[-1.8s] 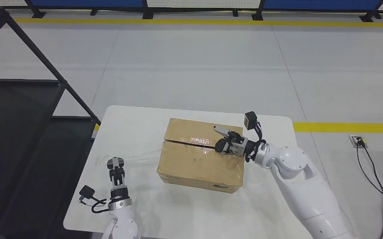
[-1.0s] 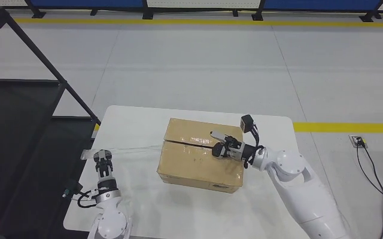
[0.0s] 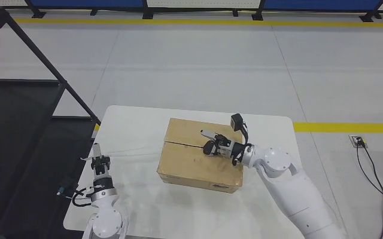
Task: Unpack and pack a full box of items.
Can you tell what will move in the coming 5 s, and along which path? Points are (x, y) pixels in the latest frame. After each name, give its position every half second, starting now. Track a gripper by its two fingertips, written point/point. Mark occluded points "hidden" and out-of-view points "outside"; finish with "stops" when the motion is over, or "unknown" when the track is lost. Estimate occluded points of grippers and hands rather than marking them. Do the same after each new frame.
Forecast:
clear tape strip: (123, 152) (119, 156) (114, 142) (133, 133) (147, 129) (160, 130) (173, 129) (176, 129) (180, 128) (202, 134) (212, 133)
robot's left gripper: (100, 159)/(95, 144) (91, 159)/(81, 144) (85, 151)/(61, 140) (103, 134)/(77, 124) (124, 128)/(112, 116) (137, 129)/(123, 113) (153, 128)/(143, 109) (154, 127)/(144, 107) (150, 128)/(139, 107) (137, 133)/(124, 112) (110, 144)/(96, 127)
robot's right gripper: (202, 130)/(205, 147) (202, 129)/(205, 146) (201, 129)/(204, 146) (213, 127)/(209, 144) (226, 139)/(219, 140) (213, 166)/(219, 142) (199, 171)/(220, 144) (209, 148)/(210, 148) (220, 134)/(220, 134) (226, 127)/(226, 127) (233, 116)/(233, 116)

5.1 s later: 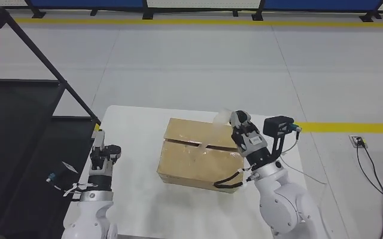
clear tape strip: (212, 131) (199, 122) (191, 124) (198, 125) (195, 120) (194, 127) (197, 140) (206, 130) (222, 112) (236, 115) (231, 111)
robot's left gripper: (113, 148)/(99, 131) (139, 161)/(125, 141) (165, 159)/(156, 137) (170, 150)/(166, 140) (162, 139)/(162, 139) (156, 131)/(156, 131) (159, 135)/(159, 135) (182, 115)/(182, 115) (212, 94)/(212, 94) (224, 87)/(224, 87) (218, 82)/(218, 82)
robot's right gripper: (231, 112)/(231, 112) (221, 101)/(222, 100) (218, 100)/(219, 100) (222, 99)/(222, 99) (223, 101)/(224, 100) (227, 109)/(253, 103) (243, 108)/(264, 107) (244, 114)/(255, 114) (255, 125)/(259, 124) (259, 125)/(258, 121) (253, 139)/(245, 137)

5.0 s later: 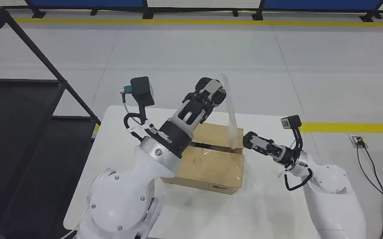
clear tape strip: (231, 111) (231, 111) (224, 113) (222, 114) (215, 120) (206, 125) (205, 125) (202, 130) (201, 128) (201, 125) (202, 122)
robot's left gripper: (218, 82)/(218, 82) (218, 85)/(218, 84) (210, 84)/(210, 84) (197, 90)/(197, 89) (185, 98)/(185, 97) (175, 117)/(175, 117) (172, 122)/(172, 122) (157, 134)/(153, 128) (154, 156)/(126, 120) (141, 166)/(110, 131) (132, 171)/(100, 137)
robot's right gripper: (253, 139)/(245, 137) (240, 142)/(236, 142) (238, 138)/(238, 138) (248, 133)/(248, 133) (243, 140)/(243, 140) (235, 144)/(235, 144) (238, 139)/(238, 139) (234, 140)/(234, 140) (231, 134)/(231, 134) (226, 128)/(226, 128) (225, 119)/(225, 119)

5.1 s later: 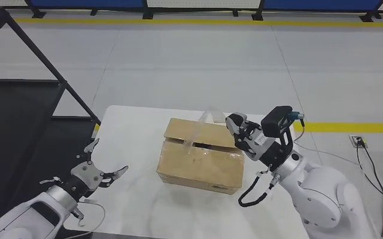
clear tape strip: (202, 121) (200, 124) (199, 127) (199, 128) (199, 125) (203, 112) (206, 99) (209, 91) (211, 92) (212, 93) (213, 95)
robot's left gripper: (130, 172)/(97, 138) (137, 170)/(102, 136) (138, 165)/(100, 134) (138, 165)/(100, 134) (138, 165)/(100, 134) (148, 168)/(114, 135) (165, 166)/(134, 131) (162, 156)/(139, 130) (169, 149)/(159, 131) (185, 140)/(185, 131) (195, 135)/(195, 134)
robot's right gripper: (224, 119)/(224, 119) (215, 116)/(215, 116) (215, 116)/(215, 116) (215, 116)/(215, 116) (214, 118)/(215, 117) (220, 101)/(220, 101) (228, 82)/(228, 81) (240, 68)/(240, 68) (242, 68)/(243, 68) (237, 66)/(238, 65) (241, 64)/(241, 64)

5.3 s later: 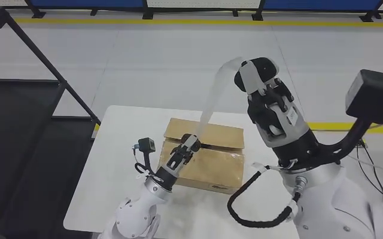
clear tape strip: (214, 96) (209, 112) (200, 130) (192, 131) (194, 134) (197, 136) (199, 136) stops
robot's left gripper: (195, 135)/(195, 135) (175, 137)/(175, 136) (154, 142)/(154, 141) (142, 146)/(142, 146) (145, 144)/(145, 144) (154, 139)/(154, 139) (160, 138)/(160, 138) (162, 139)/(162, 139) (161, 144)/(161, 133) (152, 142)/(151, 130) (164, 134)/(164, 134)
robot's right gripper: (242, 63)/(242, 63) (239, 77)/(239, 77) (241, 106)/(241, 106) (244, 115)/(244, 115) (237, 125)/(237, 125) (232, 134)/(232, 134) (234, 131)/(235, 131) stops

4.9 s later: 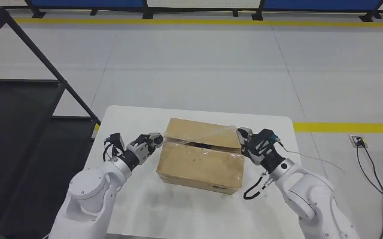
clear tape strip: (200, 136) (201, 139) (202, 142) (203, 148) (202, 148) (202, 147) (202, 145) stops
robot's left gripper: (160, 134)/(160, 134) (171, 134)/(171, 133) (174, 136)/(174, 135) (175, 136)/(175, 136) (175, 134)/(175, 134) (172, 135)/(172, 134) (171, 137)/(171, 137) stops
robot's right gripper: (234, 131)/(235, 131) (233, 133)/(233, 132) (226, 139)/(239, 127) (225, 147)/(253, 122) (235, 131)/(267, 111) (216, 173)/(235, 135) (224, 159)/(254, 134) (222, 161)/(252, 137) (221, 151)/(234, 141) (229, 147)/(231, 146) (231, 138)/(231, 138)

